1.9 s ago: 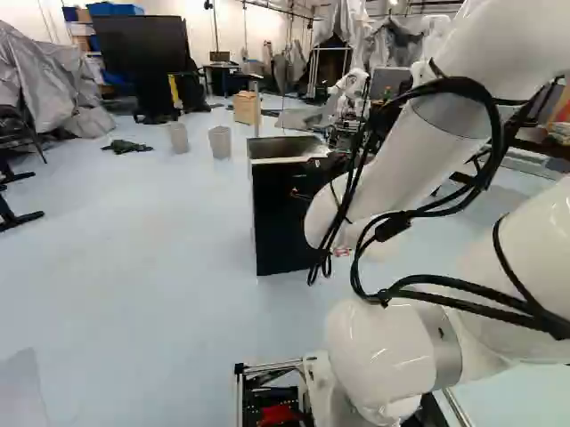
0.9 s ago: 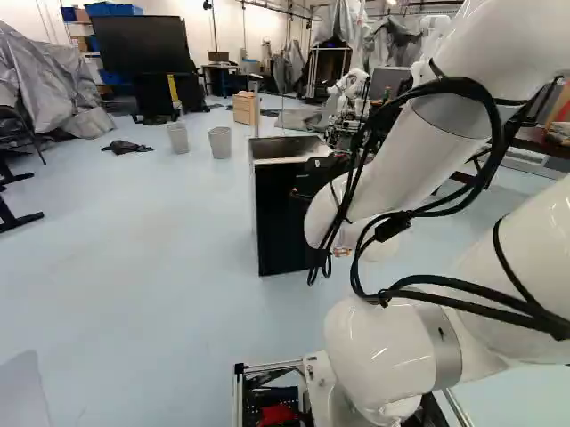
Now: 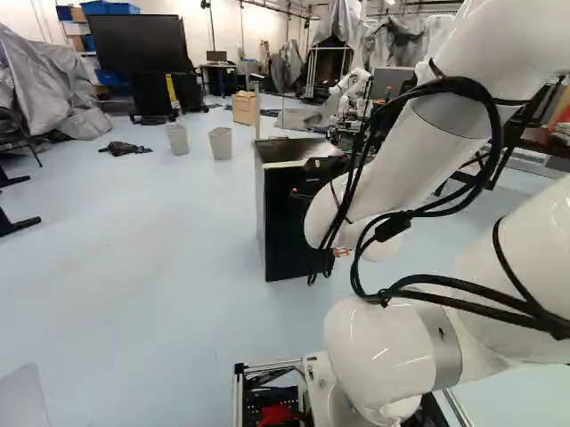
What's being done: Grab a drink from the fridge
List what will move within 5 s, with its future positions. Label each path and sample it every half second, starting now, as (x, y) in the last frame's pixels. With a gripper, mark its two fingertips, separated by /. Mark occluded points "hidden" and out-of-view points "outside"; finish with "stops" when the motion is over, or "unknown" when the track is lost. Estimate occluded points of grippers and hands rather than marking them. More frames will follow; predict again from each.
black mini fridge door: (305, 222) (314, 225) (323, 226) (331, 227) (338, 228) stops
robot's right gripper: (295, 192)/(333, 190) (295, 192)/(333, 190) (295, 192)/(333, 190) (295, 192)/(333, 190) (295, 192)/(333, 190) (292, 190)/(331, 189) (290, 183)/(328, 185) (287, 177)/(324, 181) (283, 171)/(319, 178) (279, 172)/(314, 180) (276, 176)/(308, 186)

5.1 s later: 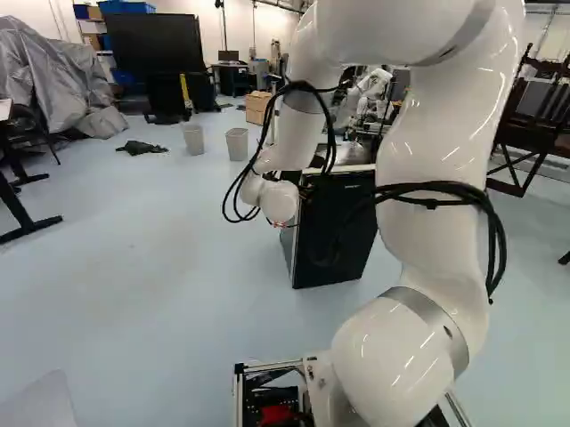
robot's right gripper: (275, 177)/(308, 187) (281, 182)/(311, 194) (289, 187)/(319, 200) (291, 184)/(319, 198) (293, 177)/(320, 194) (298, 176)/(322, 194) stops

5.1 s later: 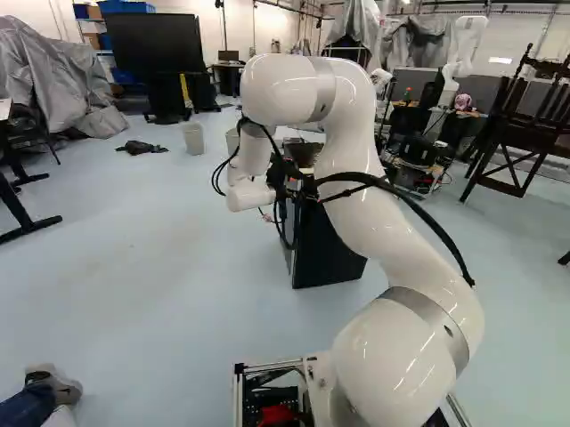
black mini fridge door: (338, 228) (338, 229) (339, 231) (339, 232) (342, 238) (345, 242) (346, 245) (346, 245) (346, 244) (349, 248) (354, 252)
robot's right gripper: (301, 178)/(323, 194) (304, 177)/(326, 194) (307, 178)/(330, 195) (312, 181)/(335, 198) (318, 187)/(344, 203) (322, 195)/(350, 210) (322, 196)/(352, 211) (323, 197)/(352, 212) (328, 198)/(357, 214) (339, 203)/(369, 220) (354, 209)/(386, 227)

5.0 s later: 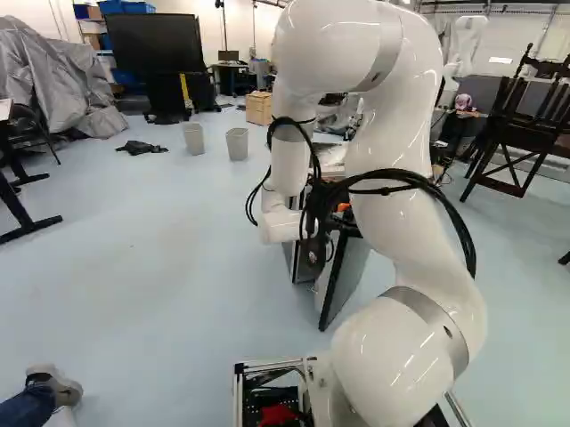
black mini fridge door: (354, 252) (364, 256) (376, 258) (388, 259) (398, 258) (406, 256) (413, 255) stops
robot's right gripper: (354, 209)/(386, 227) (373, 215)/(404, 236) (393, 221)/(423, 245) (415, 226)/(442, 253) (436, 229)/(459, 258) (453, 228)/(470, 258) (469, 226)/(480, 256) (474, 226)/(484, 257) (468, 227)/(489, 257) (449, 219)/(484, 246) (426, 214)/(468, 234)

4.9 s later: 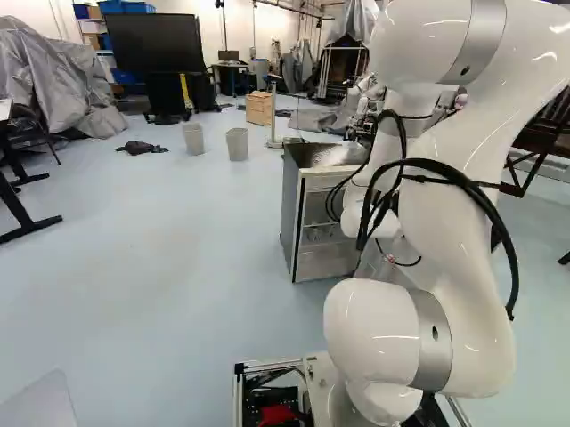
robot's right gripper: (430, 215)/(472, 237) (407, 208)/(450, 224) (384, 199)/(426, 209) (363, 193)/(402, 198) (344, 191)/(381, 192) (344, 192)/(381, 192) (353, 194)/(391, 196) (367, 201)/(407, 206) (384, 216)/(424, 227) (390, 214)/(432, 226) (389, 212)/(431, 225)

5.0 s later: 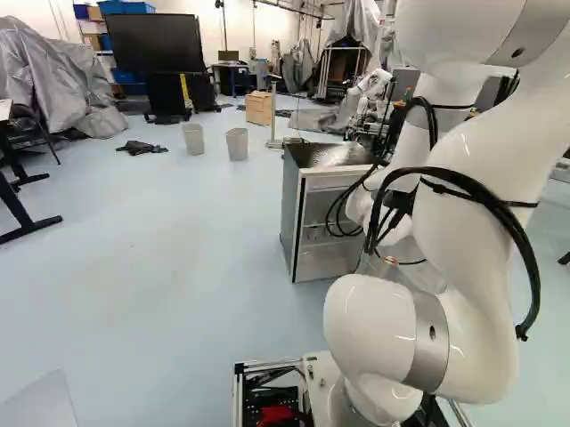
black mini fridge door: (415, 254) (415, 254) (415, 254) (417, 253) (420, 251) (423, 250) (425, 248) stops
robot's right gripper: (389, 212)/(431, 225) (390, 209)/(430, 226) (391, 209)/(428, 230) (396, 205)/(429, 231) (402, 201)/(433, 227) (413, 201)/(443, 227) (417, 203)/(448, 229) (420, 205)/(451, 232) (417, 204)/(450, 229) (412, 207)/(446, 230) (416, 208)/(450, 231)

